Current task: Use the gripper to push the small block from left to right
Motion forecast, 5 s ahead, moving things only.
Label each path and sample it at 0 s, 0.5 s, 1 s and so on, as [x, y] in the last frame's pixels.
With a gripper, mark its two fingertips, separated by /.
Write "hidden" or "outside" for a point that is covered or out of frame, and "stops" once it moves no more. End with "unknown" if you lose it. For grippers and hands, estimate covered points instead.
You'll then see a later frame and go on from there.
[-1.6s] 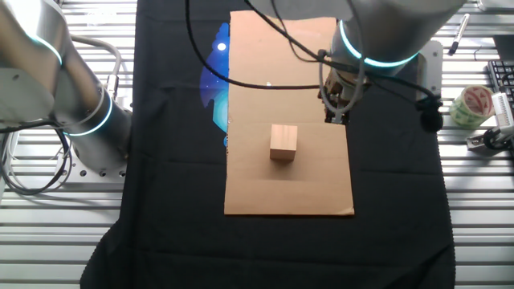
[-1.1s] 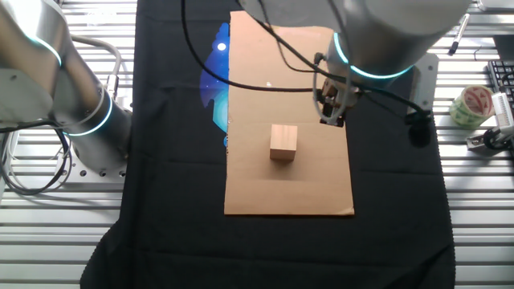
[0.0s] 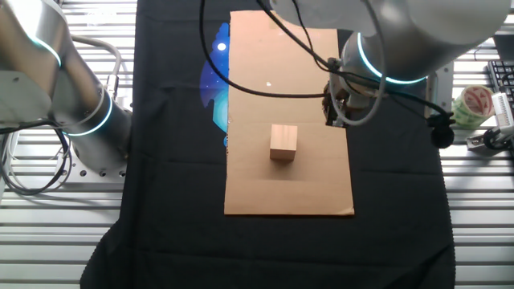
gripper: [328, 107]/[328, 107] [329, 107]/[329, 107] [328, 109]/[328, 109] [327, 110]/[327, 110] [327, 109]/[327, 109] [327, 110]/[327, 110] [324, 114]/[324, 114] [320, 119]/[320, 119] stops

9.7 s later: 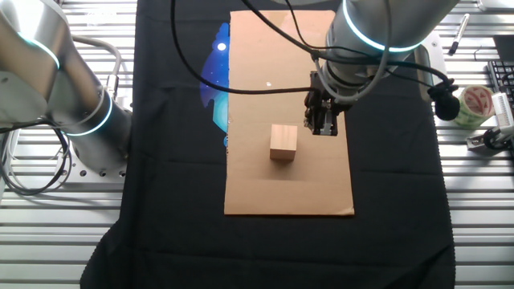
gripper: [310, 124]/[310, 124] [310, 124]/[310, 124] [310, 124]/[310, 124] [312, 124]/[312, 124] [310, 123]/[310, 123] [310, 124]/[310, 124] [308, 132]/[308, 132] [304, 136]/[304, 136] [298, 144]/[298, 144] [297, 150]/[297, 150] [296, 153]/[296, 153]

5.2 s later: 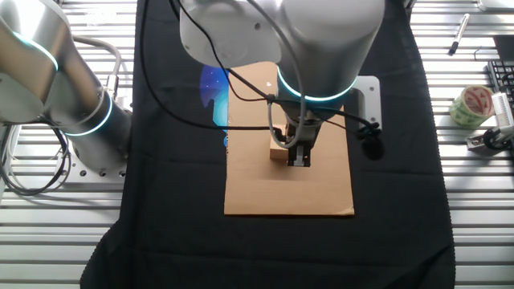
gripper: [296, 154]/[296, 154] [296, 155]/[296, 155] [294, 158]/[294, 158] [292, 160]/[292, 160] stops

